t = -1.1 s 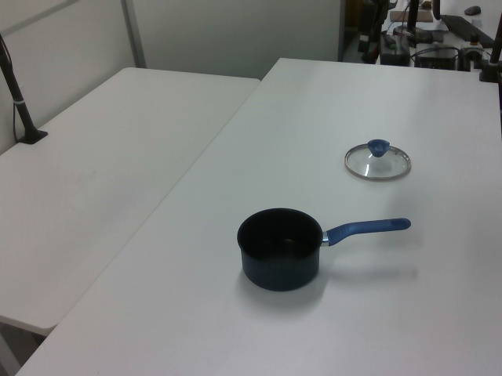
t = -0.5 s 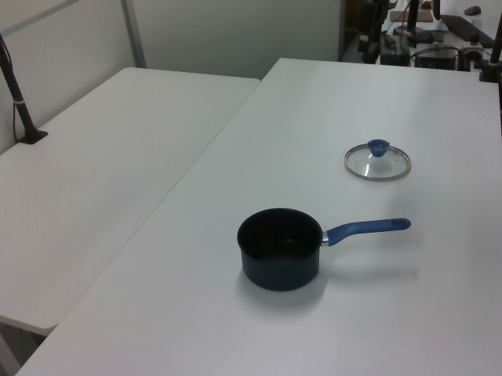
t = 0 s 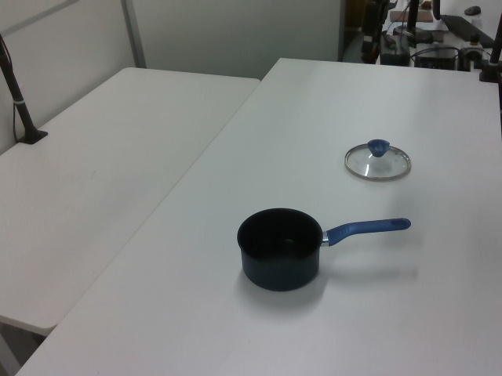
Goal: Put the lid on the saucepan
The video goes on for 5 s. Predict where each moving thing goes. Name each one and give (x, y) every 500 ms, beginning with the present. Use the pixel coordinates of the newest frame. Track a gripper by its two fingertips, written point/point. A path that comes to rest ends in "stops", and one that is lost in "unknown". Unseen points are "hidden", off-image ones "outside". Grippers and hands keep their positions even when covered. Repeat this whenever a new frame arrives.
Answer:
glass lid with blue knob: (378, 161) (378, 161) (378, 161) (378, 161) (378, 161) (373, 158) (344, 140) (302, 183) (284, 221) (280, 230) (280, 234)
gripper: (374, 43)/(366, 53) (382, 46)/(382, 61) (382, 88)/(383, 106) (382, 128)/(383, 146) (382, 141)/(380, 159) (379, 147)/(377, 158) (350, 124)/(346, 135) (302, 150)/(295, 162) (289, 211)/(282, 228) (286, 209)/(278, 226) (284, 213)/(276, 230)

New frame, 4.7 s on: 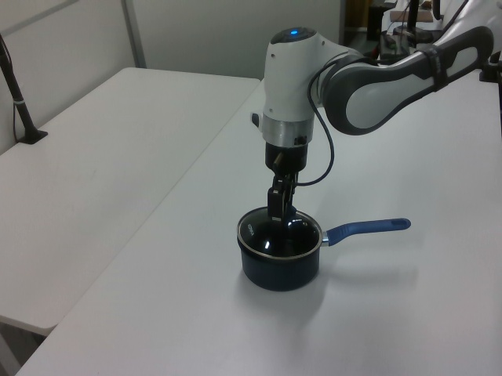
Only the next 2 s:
gripper: (285, 212)/(278, 229) (285, 207)/(274, 230) (293, 141)/(278, 160) (371, 35)/(350, 47) (389, 34)/(374, 47)

